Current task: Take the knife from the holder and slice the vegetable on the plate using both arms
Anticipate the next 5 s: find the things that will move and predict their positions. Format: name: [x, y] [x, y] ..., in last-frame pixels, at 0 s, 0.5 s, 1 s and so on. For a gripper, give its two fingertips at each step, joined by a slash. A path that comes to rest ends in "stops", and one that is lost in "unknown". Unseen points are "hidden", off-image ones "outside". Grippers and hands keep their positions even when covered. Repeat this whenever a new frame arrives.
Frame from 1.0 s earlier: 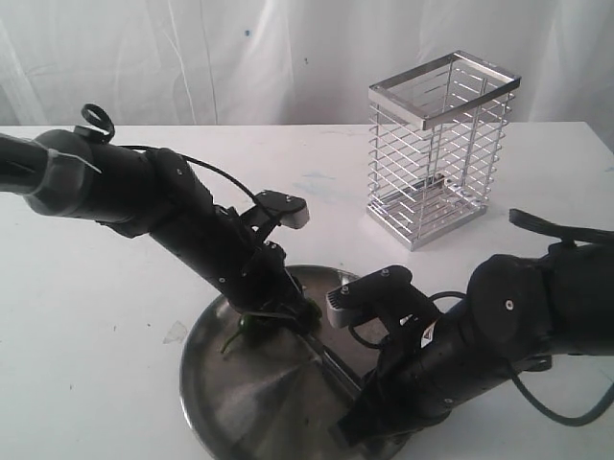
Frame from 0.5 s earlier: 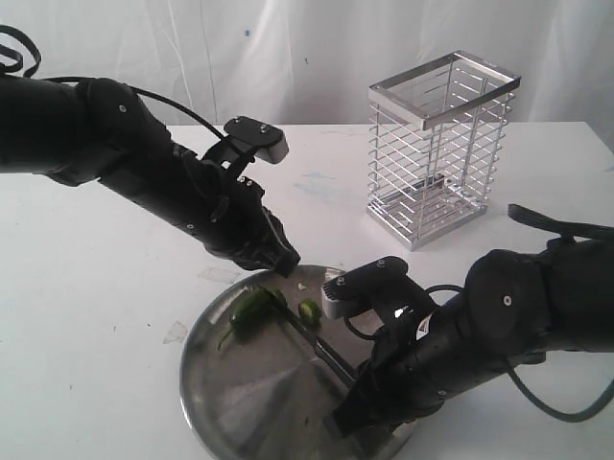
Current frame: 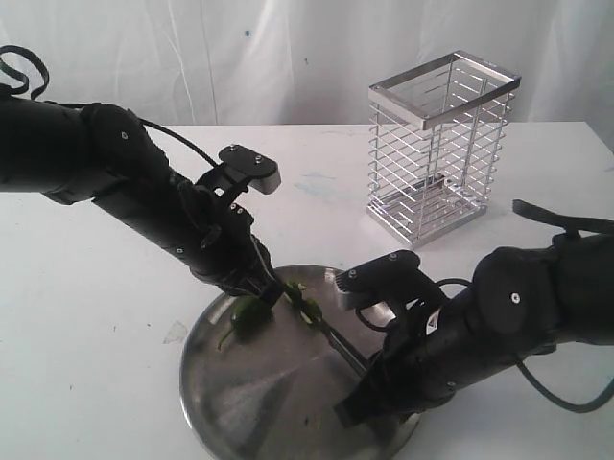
black knife: [338, 343] [332, 345] [329, 348] [318, 357] [312, 362] stops
robot's left gripper: [268, 282]/[283, 291] [268, 251]/[284, 260] [266, 246]/[282, 255] [257, 221]/[284, 235] [215, 174]/[237, 185] [142, 240]/[145, 241] [141, 251]/[144, 253] [141, 251]/[144, 253] [119, 239]/[123, 241] outside outside
robot's right gripper: [365, 402]/[380, 393] [365, 391]/[380, 383] [353, 409]/[369, 401] [339, 387]/[369, 372] [371, 323]/[392, 315] [527, 240]/[527, 240] [605, 215]/[605, 214] [589, 345]/[589, 345] [603, 349]/[603, 349] outside outside

